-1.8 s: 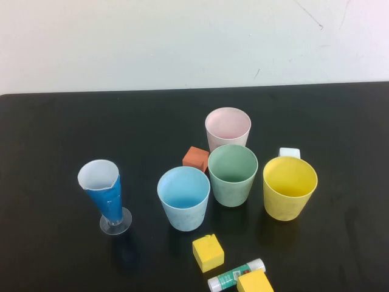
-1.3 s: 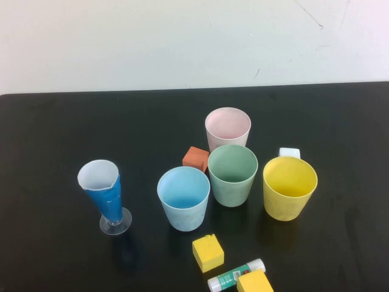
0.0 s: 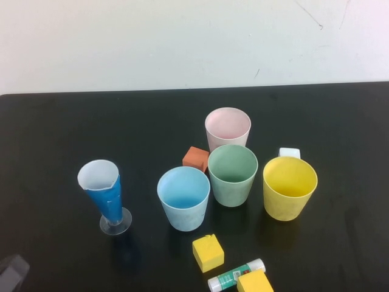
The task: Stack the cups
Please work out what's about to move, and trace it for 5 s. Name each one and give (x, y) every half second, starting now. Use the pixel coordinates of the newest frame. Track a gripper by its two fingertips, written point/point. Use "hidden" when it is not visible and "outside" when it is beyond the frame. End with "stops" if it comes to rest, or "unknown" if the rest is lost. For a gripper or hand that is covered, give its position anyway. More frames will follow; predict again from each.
light blue cup: (184, 198) (184, 198) (184, 198) (184, 198) (185, 196) (185, 172) (189, 145) (206, 154) (223, 162) (233, 167) (233, 166)
robot's left gripper: (23, 268)/(23, 268) (24, 197)/(24, 197) (116, 152)/(116, 152) (170, 155)/(181, 161) (171, 175)/(197, 189) (183, 178)/(184, 178) (185, 127)/(185, 128) (220, 144)/(220, 144) (215, 140)/(233, 146) (180, 85)/(181, 86) (100, 227)/(100, 227)

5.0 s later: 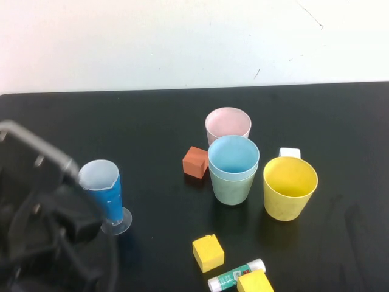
pink cup: (228, 135) (228, 135) (228, 135) (228, 135) (229, 135) (239, 137) (266, 136) (292, 135) (295, 153) (292, 177) (289, 179)
robot's left gripper: (100, 227)/(100, 227) (71, 261)/(71, 262) (66, 270)/(66, 270) (63, 269)/(63, 269) (62, 268)/(62, 268) (63, 268)/(63, 268) (66, 270)/(66, 270) (67, 265)/(67, 265) (69, 263)/(69, 263) (74, 264)/(75, 264) (77, 266)/(77, 266)
robot's right gripper: outside outside (293, 57)/(293, 57) (234, 113)/(240, 105) (225, 115)/(241, 98) (239, 118)/(241, 117) (273, 14)/(274, 13) (298, 91)/(300, 89) (304, 154)/(305, 153) (298, 145)/(300, 140) (297, 157)/(306, 142)

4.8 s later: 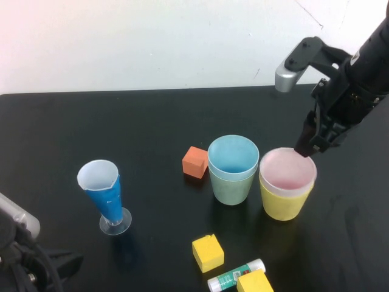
pink cup: (288, 179) (294, 175) (313, 125) (258, 112) (254, 127) (248, 137) (241, 142) (234, 148) (233, 151) stops
yellow cup: (286, 189) (291, 185) (306, 134) (247, 121) (246, 136) (243, 145) (238, 151) (234, 157) (233, 159) stops
robot's left gripper: (77, 266)/(77, 266) (77, 266)/(77, 266) (77, 270)/(77, 270) (77, 268)/(77, 268) (76, 267)/(76, 268) (76, 259)/(76, 260) (58, 265)/(58, 265) outside outside stops
robot's right gripper: (299, 153)/(304, 144) (287, 178)/(297, 164) (309, 119)/(310, 116) (238, 110)/(239, 107) (242, 126)/(242, 123) (240, 118)/(246, 104) (260, 77)/(261, 70) (342, 131)/(342, 130) (381, 193)/(381, 193) (379, 248)/(379, 248) outside

